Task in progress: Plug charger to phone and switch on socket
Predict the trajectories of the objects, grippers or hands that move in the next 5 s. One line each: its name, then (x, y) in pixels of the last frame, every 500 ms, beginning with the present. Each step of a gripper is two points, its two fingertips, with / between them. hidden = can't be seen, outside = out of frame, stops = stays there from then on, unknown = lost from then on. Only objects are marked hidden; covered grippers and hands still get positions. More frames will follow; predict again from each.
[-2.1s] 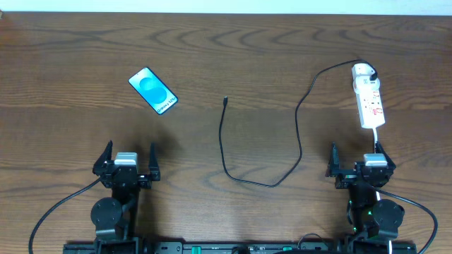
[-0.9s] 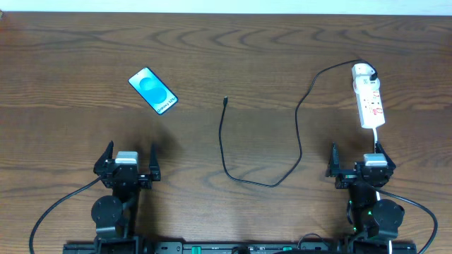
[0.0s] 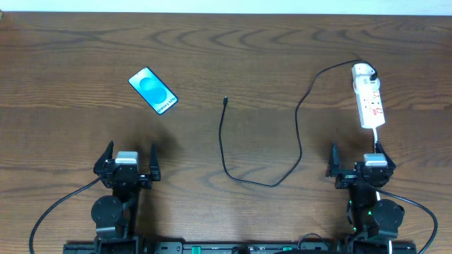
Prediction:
robot's left gripper: (114, 144)/(152, 147) (114, 144)/(152, 147) (118, 144)/(155, 147) (123, 116)/(159, 121) (122, 85)/(158, 85) (120, 69)/(156, 67) (122, 82)/(157, 77) (115, 73)/(147, 56) (133, 84)/(161, 67) (139, 93)/(165, 76) (141, 93)/(166, 76)

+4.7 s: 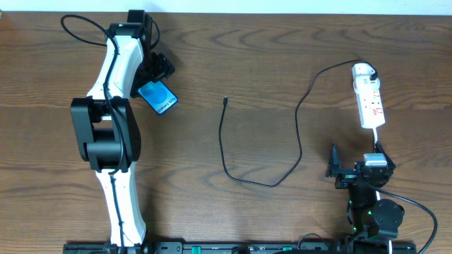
blue-screen smartphone: (153, 91) (153, 91) (153, 91) (153, 91) (152, 91) (152, 92) (153, 95) (156, 100) (156, 99) (160, 90) (171, 85)
robot's left gripper: (140, 93)/(166, 77) (141, 93)/(166, 77) (138, 100)/(163, 84) (141, 100)/(165, 83) (140, 98)/(163, 83) (142, 96)/(161, 85) (142, 99)/(161, 87) (144, 109)/(163, 97) (147, 105)/(166, 93) (147, 87)/(167, 72) (159, 86)/(178, 70)

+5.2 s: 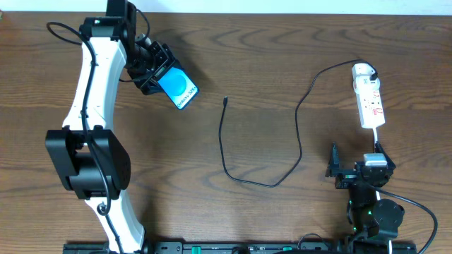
blue-screen smartphone: (175, 85) (186, 81) (196, 76) (203, 75) (204, 74) stops
robot's left gripper: (165, 87)/(183, 69) (179, 86)/(194, 64) (193, 85)/(203, 59) (200, 86)/(207, 58) stops
robot's right gripper: (335, 144)/(375, 143) (335, 144)/(375, 143) (335, 144)/(375, 143) (335, 144)/(375, 143) (335, 144)/(375, 143) (335, 144)/(375, 143) (335, 144)/(375, 143) (335, 144)/(375, 143) (334, 144)/(374, 143) (329, 145)/(368, 142) (332, 136)/(373, 130)

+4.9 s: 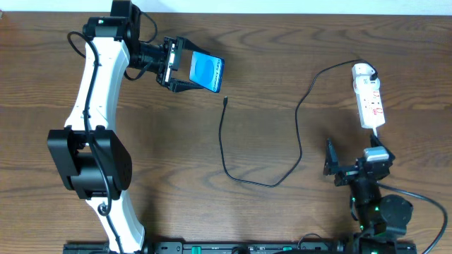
blue-screen smartphone: (206, 72) (206, 72) (206, 73) (206, 73) (205, 73) (200, 75) (191, 80) (198, 82) (201, 82) (206, 81) (211, 80)
robot's left gripper: (202, 84)/(209, 55) (202, 84)/(209, 55) (201, 85)/(208, 56) (201, 85)/(208, 56) (201, 85)/(208, 56) (196, 88)/(204, 60) (183, 91)/(193, 66) (190, 91)/(201, 67) (195, 93)/(206, 68) (202, 92)/(212, 68) (209, 92)/(218, 66)
robot's right gripper: (331, 139)/(371, 134) (330, 117)/(369, 108) (332, 92)/(361, 83) (341, 65)/(365, 55) (346, 49)/(369, 39) (344, 51)/(362, 46) (297, 54)/(309, 56) (249, 61)/(260, 63) (218, 74)/(230, 75) (208, 79)/(220, 81) (209, 80)/(217, 82)

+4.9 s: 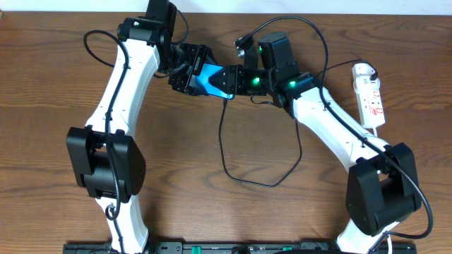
blue-screen smartphone: (210, 80) (211, 80) (212, 81) (228, 71) (239, 60) (229, 52) (221, 50) (219, 46) (222, 39) (224, 31) (222, 27)
robot's left gripper: (208, 92)/(217, 66) (210, 92)/(219, 66) (212, 90)/(220, 67) (212, 90)/(220, 66) (205, 78)/(216, 56) (206, 71)/(216, 49) (214, 60)/(219, 38) (219, 47)/(223, 30) (222, 38)/(225, 22) (226, 27)/(228, 17) (228, 23)/(228, 20)
robot's right gripper: (208, 80)/(217, 82) (211, 80)/(216, 81) (214, 81)/(214, 81) (229, 71)/(229, 71) (242, 61)/(242, 61) (227, 51)/(227, 51) (220, 44)/(220, 44) (215, 45)/(215, 45) (218, 38)/(218, 38) (220, 29)/(220, 29) (221, 26)/(221, 26)

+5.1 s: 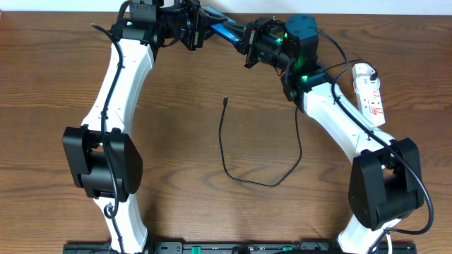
blue-screen smartphone: (222, 25) (221, 24) (217, 22) (209, 26) (191, 43) (180, 55) (176, 53) (171, 52) stops
robot's left gripper: (228, 23)/(228, 21) (227, 22)/(227, 20) (226, 21)/(226, 20) (219, 23)/(220, 22) (188, 42)/(189, 41) (182, 50)/(183, 50) (175, 46)/(176, 45) stops
robot's right gripper: (222, 26)/(222, 26) (222, 25)/(222, 25) (217, 26)/(216, 31) (212, 31)/(211, 50) (235, 48)/(246, 68) (232, 79)/(248, 87) (221, 97)/(233, 101) (218, 111)/(226, 114) (218, 112)/(224, 114) (212, 107)/(217, 109) (216, 106)/(216, 106)

